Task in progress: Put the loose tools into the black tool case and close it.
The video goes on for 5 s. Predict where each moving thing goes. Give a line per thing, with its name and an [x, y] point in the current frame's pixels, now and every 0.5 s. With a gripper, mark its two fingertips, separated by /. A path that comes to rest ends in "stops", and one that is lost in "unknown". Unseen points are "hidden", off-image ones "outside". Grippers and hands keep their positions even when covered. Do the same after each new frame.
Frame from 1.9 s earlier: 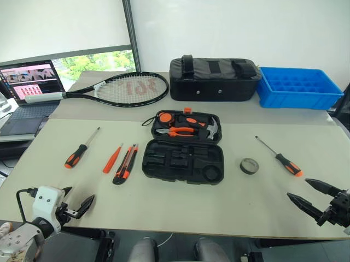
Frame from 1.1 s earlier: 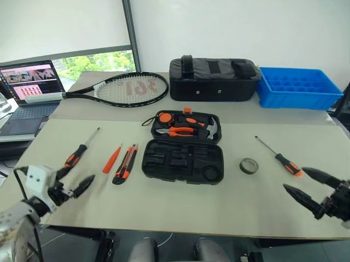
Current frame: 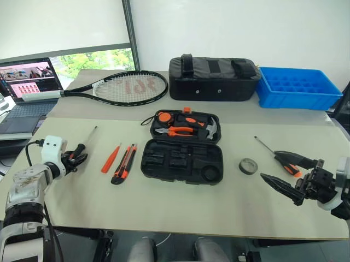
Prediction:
black and orange screwdriver: [79, 148] [79, 149] [122, 123] [159, 138] [178, 147] stops
black and orange screwdriver: [280, 158] [279, 158] [286, 161] [286, 161] [285, 160] [285, 160] [284, 159] [285, 160] [285, 160] [279, 158] [251, 151]
left gripper: [71, 152]/[87, 154] [78, 153]/[84, 155] [120, 124]/[124, 130] [151, 136]/[152, 141] [168, 143]/[167, 149] [171, 142]/[169, 151] [185, 130]/[184, 136] [186, 140]/[185, 143] [185, 142]/[184, 145] [184, 128]/[184, 133] [161, 134]/[164, 146]
right gripper: [273, 152]/[260, 174] [260, 155]/[256, 185] [260, 150]/[258, 179] [276, 154]/[265, 179] [284, 160]/[270, 182] [285, 158]/[270, 180] [282, 156]/[268, 180] [281, 158]/[266, 180] [285, 159]/[268, 179] [295, 152]/[275, 162] [265, 147]/[253, 156]

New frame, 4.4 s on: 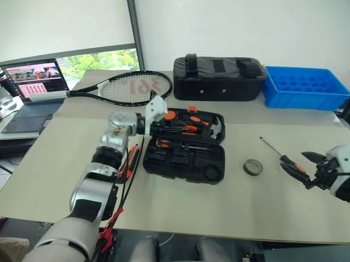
black and orange screwdriver: [285, 159] [257, 152] [229, 145] [205, 142] [196, 151] [193, 153] [193, 153] [194, 153] [195, 153] stops
slim orange tester screwdriver: hidden hidden hidden [114, 157] [114, 157] [112, 157] [112, 158] [112, 158] [114, 157] [114, 156] [139, 142]
left gripper: [189, 127]/[188, 130] [165, 133]/[168, 144] [142, 139]/[148, 157] [122, 143]/[130, 167] [119, 141]/[129, 165] [121, 140]/[131, 163] [119, 144]/[129, 166] [110, 152]/[122, 167] [101, 159]/[116, 164] [107, 158]/[116, 163] [134, 143]/[136, 148]
right gripper: [301, 153]/[280, 163] [271, 148]/[257, 157] [242, 143]/[235, 151] [217, 141]/[215, 148] [211, 140]/[210, 157] [195, 140]/[193, 147] [192, 145]/[190, 149] [205, 145]/[202, 155] [231, 137]/[226, 160] [243, 135]/[240, 159] [250, 134]/[246, 159]

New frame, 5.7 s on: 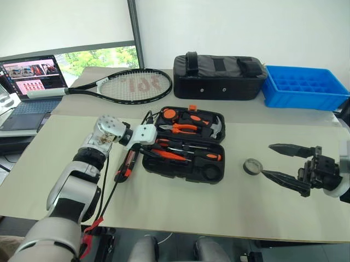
orange and black utility knife: [127, 163] [127, 163] [129, 162] [129, 162] [128, 162] [128, 163] [130, 162] [130, 161] [132, 161] [150, 162] [169, 163]
left gripper: [164, 150]/[161, 156] [161, 145]/[158, 154] [170, 128]/[167, 142] [173, 142]/[172, 147] [169, 153]/[168, 155] [164, 137]/[164, 140] [131, 145]/[139, 150] [122, 164]/[137, 170] [126, 163]/[135, 167] [144, 161]/[147, 167] [162, 159]/[159, 167]
right gripper: [268, 146]/[261, 171] [270, 147]/[262, 171] [271, 146]/[262, 171] [269, 147]/[261, 171] [269, 148]/[260, 172] [265, 150]/[258, 174] [253, 150]/[249, 176] [248, 146]/[246, 173] [249, 148]/[249, 176] [253, 148]/[251, 176] [257, 148]/[254, 176]

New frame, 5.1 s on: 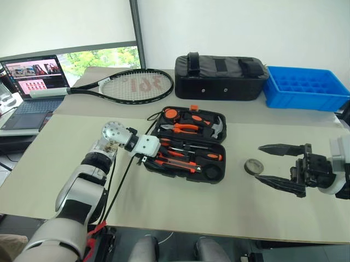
roll of black tape: [254, 167] [254, 167] [254, 167] [254, 167] [254, 167] [254, 167] [253, 167] [244, 163] [217, 161] [210, 170] [212, 171]
left gripper: [165, 158]/[162, 168] [170, 150]/[166, 165] [184, 148]/[183, 152] [179, 159]/[178, 162] [184, 159]/[183, 162] [188, 155]/[185, 162] [177, 145]/[169, 168] [171, 147]/[162, 175] [157, 145]/[153, 172] [155, 144]/[153, 170] [154, 142]/[154, 166]
right gripper: [258, 148]/[254, 176] [257, 145]/[252, 173] [253, 145]/[249, 172] [254, 147]/[249, 174] [254, 151]/[248, 175] [254, 157]/[247, 177] [249, 164]/[245, 175] [242, 165]/[241, 169] [216, 164]/[215, 170] [211, 164]/[210, 178] [213, 155]/[210, 175]

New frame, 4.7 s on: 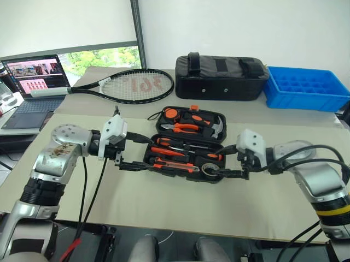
black and orange screwdriver: [182, 144] [182, 144] [182, 144] [181, 144] [181, 151] [182, 152] [181, 151] [181, 147] [182, 148] [181, 150] [180, 154]
black and orange screwdriver: [197, 153] [197, 153] [197, 153] [197, 153] [198, 158] [198, 159] [197, 158] [197, 155] [198, 155] [197, 157] [196, 162]
slim orange tester screwdriver: [170, 152] [170, 152] [170, 152] [169, 153] [170, 162] [170, 164] [169, 160] [170, 158] [170, 159] [169, 160] [168, 164]
orange and black utility knife: [173, 165] [173, 165] [173, 165] [173, 165] [177, 175] [178, 177] [176, 172] [176, 171] [177, 173] [176, 174] [174, 178]
roll of black tape: [210, 171] [213, 171] [212, 172] [212, 172] [217, 176] [218, 176] [216, 175] [216, 173] [217, 174] [216, 176] [215, 181]
left gripper: [154, 141]/[154, 166] [155, 142]/[154, 166] [154, 127]/[160, 144] [146, 118]/[158, 125] [147, 121]/[155, 123] [157, 130]/[162, 132] [154, 128]/[158, 131] [151, 123]/[154, 125] [151, 122]/[154, 125] [150, 124]/[153, 127] [146, 132]/[149, 136]
right gripper: [214, 153]/[211, 172] [212, 156]/[209, 176] [225, 137]/[215, 146] [226, 128]/[219, 131] [222, 128]/[219, 130] [222, 128]/[218, 130] [225, 128]/[222, 130] [227, 123]/[224, 126] [227, 122]/[224, 125] [229, 124]/[227, 128] [233, 135]/[230, 139]

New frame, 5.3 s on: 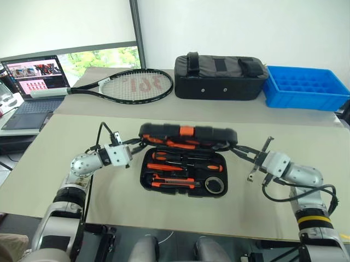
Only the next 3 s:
black plastic tool case: [186, 160] [185, 168] [182, 162] [177, 146] [177, 145] [175, 145] [173, 145]
left gripper: [142, 140]/[146, 145] [134, 137]/[140, 153] [135, 115]/[145, 137] [165, 112]/[175, 134] [178, 126]/[186, 146] stops
right gripper: [234, 146]/[231, 149] [226, 177]/[223, 190] [214, 183]/[210, 201] [213, 153]/[203, 165] [206, 159]/[197, 169] [198, 158]/[192, 165] [192, 155]/[190, 158]

